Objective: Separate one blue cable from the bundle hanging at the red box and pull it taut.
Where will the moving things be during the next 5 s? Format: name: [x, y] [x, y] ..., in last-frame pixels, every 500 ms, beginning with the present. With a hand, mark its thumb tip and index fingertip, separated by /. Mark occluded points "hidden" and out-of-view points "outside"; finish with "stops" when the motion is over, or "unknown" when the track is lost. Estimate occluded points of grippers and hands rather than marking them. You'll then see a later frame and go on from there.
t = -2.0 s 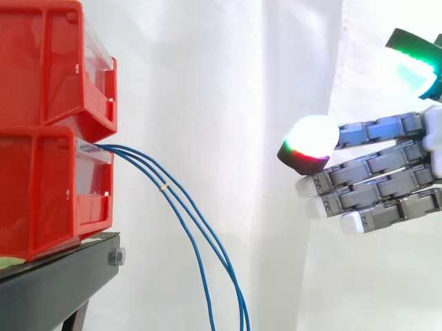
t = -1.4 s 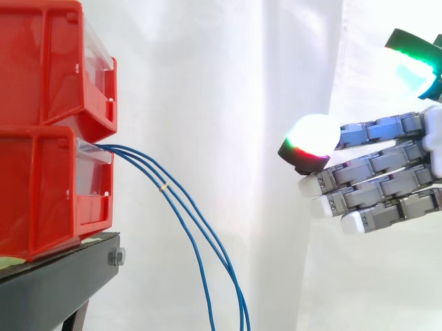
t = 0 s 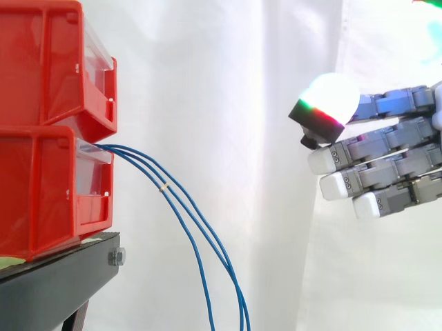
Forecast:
five-fingered robot hand: [416, 26]/[316, 88] [395, 56]/[299, 115] [374, 85]/[283, 142] [351, 141]/[268, 192] [339, 177]/[265, 220] [318, 200]/[250, 244] [280, 214]/[214, 271] [227, 233]/[158, 284] [219, 210]/[154, 268] [217, 198]/[158, 254] [209, 184]/[157, 231]

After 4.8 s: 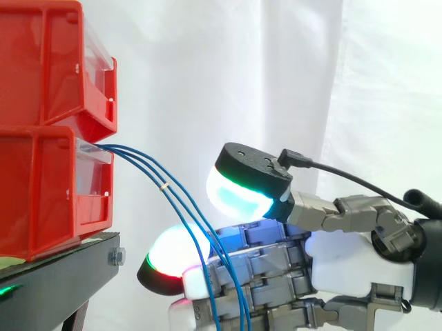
blue cable: [202, 217] [208, 215] [210, 213] [220, 206] [229, 200] [232, 199] [235, 198] [239, 198] [248, 199] [262, 181] [272, 169]
blue cable bundle with tape: [191, 221] [198, 220] [202, 219] [211, 212] [222, 207] [225, 207] [228, 207] [232, 208] [241, 205] [253, 190] [262, 179]
five-fingered robot hand: [213, 190]/[158, 243] [203, 173]/[156, 213] [198, 165]/[151, 201] [195, 157]/[154, 190] [194, 163]/[169, 183] [196, 156]/[173, 182] [198, 149]/[177, 181] [200, 148]/[181, 182] [208, 163]/[193, 186] [240, 155]/[216, 173] [244, 129]/[222, 161]

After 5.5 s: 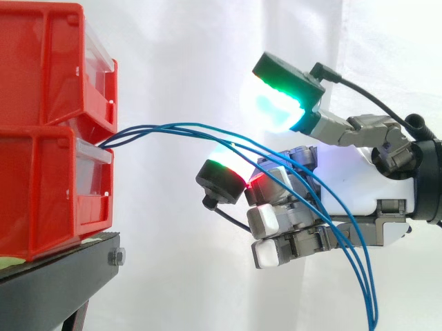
blue cable: [283, 157] [283, 168] [280, 174] [280, 178] [281, 183] [283, 190] [285, 199] [287, 208] [289, 203] [290, 197] [290, 172]
blue cable bundle with tape: [271, 168] [271, 177] [266, 183] [240, 196] [208, 212] [189, 221] stops
five-fingered robot hand: [249, 103]/[228, 149] [237, 126]/[235, 157] [236, 139]/[238, 165] [240, 147]/[242, 170] [246, 155]/[246, 175] [250, 165]/[251, 183] [254, 177]/[257, 194] [258, 189]/[264, 206] [259, 183]/[264, 200] [259, 176]/[263, 194] [280, 158]/[286, 176]

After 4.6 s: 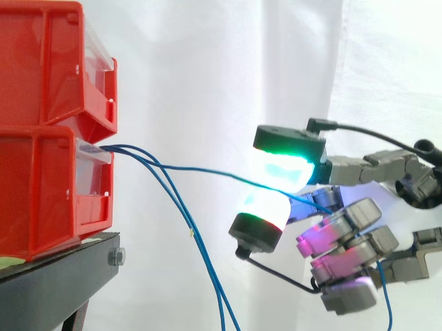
blue cable: [290, 196] [290, 167] [287, 159] [284, 154] [282, 146] [282, 149] [282, 151] [280, 146] [279, 141] [280, 145] [281, 149]
five-fingered robot hand: [259, 175]/[263, 193] [285, 153]/[291, 172] [284, 146]/[293, 166] [280, 141]/[290, 161] [276, 134]/[289, 155] [277, 138]/[290, 159] [278, 139]/[291, 160] [276, 130]/[291, 155] [274, 121]/[291, 150] [275, 131]/[292, 151] [276, 138]/[293, 155]

